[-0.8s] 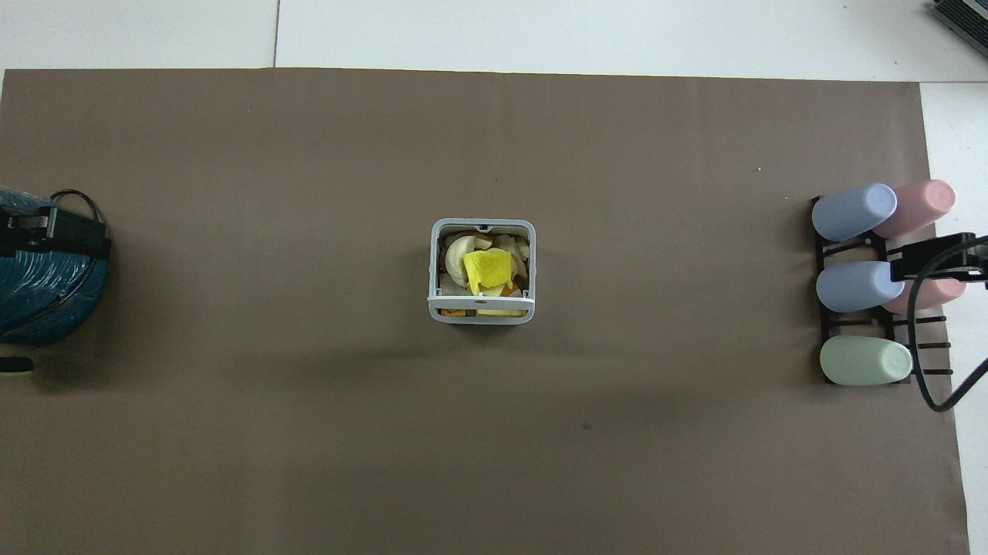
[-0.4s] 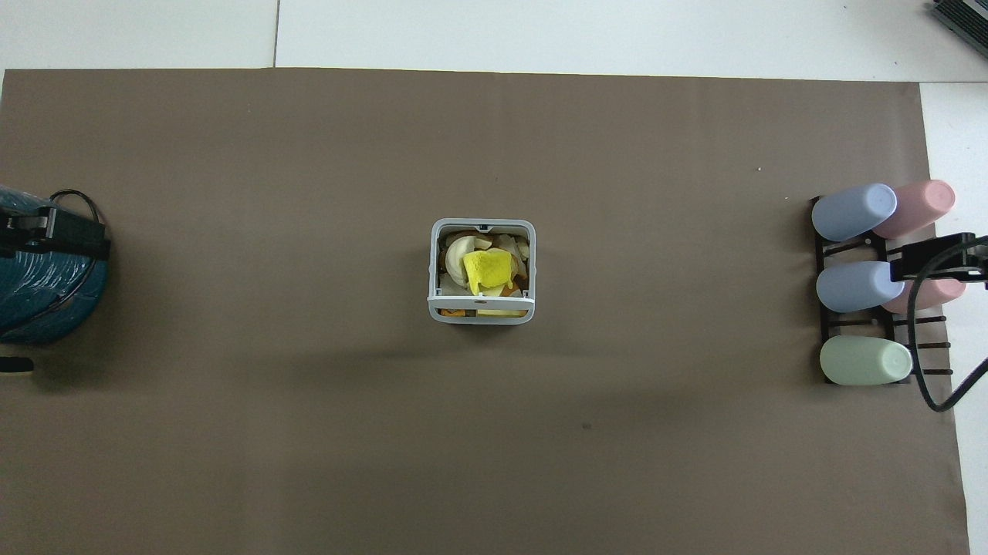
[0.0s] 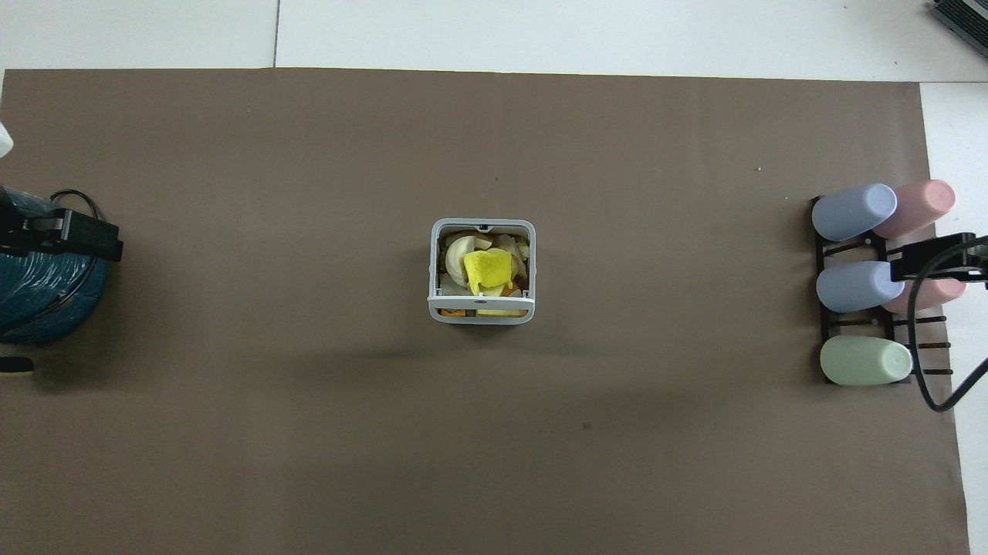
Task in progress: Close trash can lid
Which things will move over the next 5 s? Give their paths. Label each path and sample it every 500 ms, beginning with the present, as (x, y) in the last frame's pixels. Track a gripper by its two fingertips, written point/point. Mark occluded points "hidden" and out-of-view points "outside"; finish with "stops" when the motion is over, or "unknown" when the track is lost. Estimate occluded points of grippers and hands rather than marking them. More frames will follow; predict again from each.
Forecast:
white trash can lid: (482, 305) (482, 305) (482, 305) (482, 305) (482, 292) (482, 277) stops
robot's left gripper: (112, 249)/(22, 245) (210, 266)/(126, 255) (340, 318)/(267, 306) (436, 338)/(431, 338) (475, 288)/(474, 288) (471, 240)/(470, 240) (485, 234)/(484, 234) (489, 237)/(489, 237) (457, 263)/(447, 264) (360, 261)/(292, 263) (215, 260)/(140, 260)

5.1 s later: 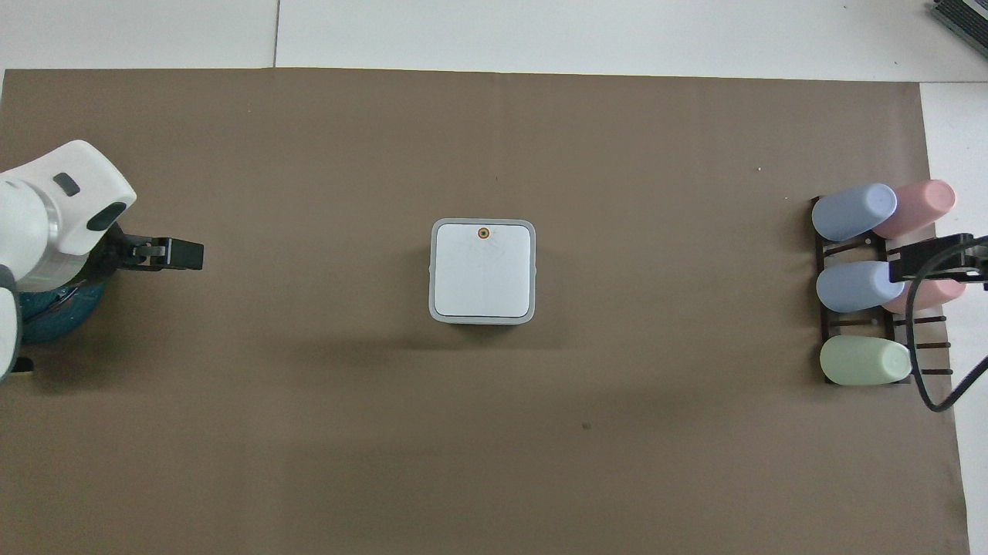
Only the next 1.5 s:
robot's left gripper: (194, 258)/(118, 257) (87, 217)/outside (85, 240)/outside (87, 240)/(2, 241)

